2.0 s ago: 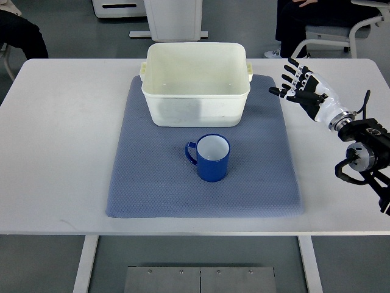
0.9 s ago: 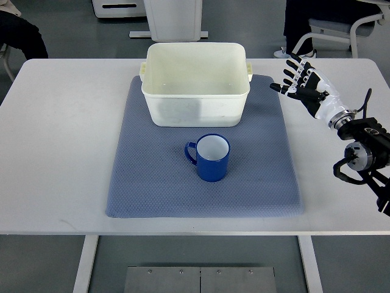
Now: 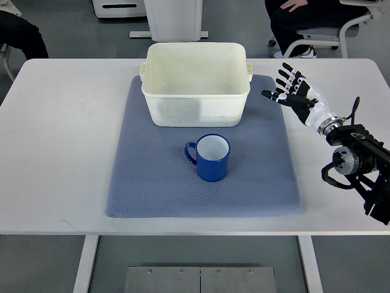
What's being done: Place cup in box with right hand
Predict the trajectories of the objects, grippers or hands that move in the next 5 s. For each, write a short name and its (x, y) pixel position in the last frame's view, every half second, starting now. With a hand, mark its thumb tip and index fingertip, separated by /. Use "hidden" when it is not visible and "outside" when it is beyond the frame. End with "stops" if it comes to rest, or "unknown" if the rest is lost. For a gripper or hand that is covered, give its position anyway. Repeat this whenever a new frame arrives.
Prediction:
right five-fingered robot hand: (262, 93)/(283, 63) (262, 86)/(284, 57) (249, 68)/(268, 30) (223, 72)/(233, 14) (206, 110)/(203, 46) (198, 146)/(186, 84) (204, 159)/(191, 101) (208, 163)/(199, 108) (209, 170)/(202, 117) (204, 178)/(197, 129) (202, 172)/(195, 141)

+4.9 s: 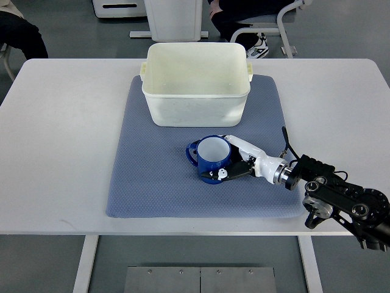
blue enamel mug: (212, 159) (215, 145) (237, 108) (239, 73) (242, 51) (232, 46) (215, 55) (205, 67) (205, 69) (207, 83) (212, 97)
right five-fingered robot hand: (201, 175)/(194, 143) (204, 159)/(199, 128) (224, 124)/(218, 89) (225, 87)/(219, 54) (226, 61)/(224, 32) (215, 53)/(216, 26) (197, 61)/(201, 36) (187, 74)/(192, 49) (187, 77)/(192, 51) (187, 81)/(193, 52) (188, 80)/(194, 46)

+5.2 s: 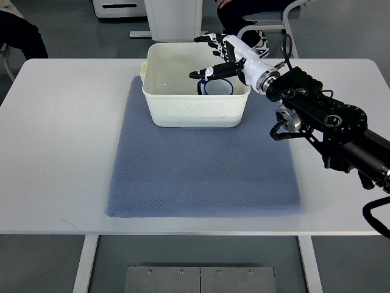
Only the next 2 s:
right five-fingered robot hand: (190, 75)/(194, 40) (240, 48)/(248, 15) (294, 41)/(307, 13) (313, 44)/(342, 17) (307, 71)/(334, 45)

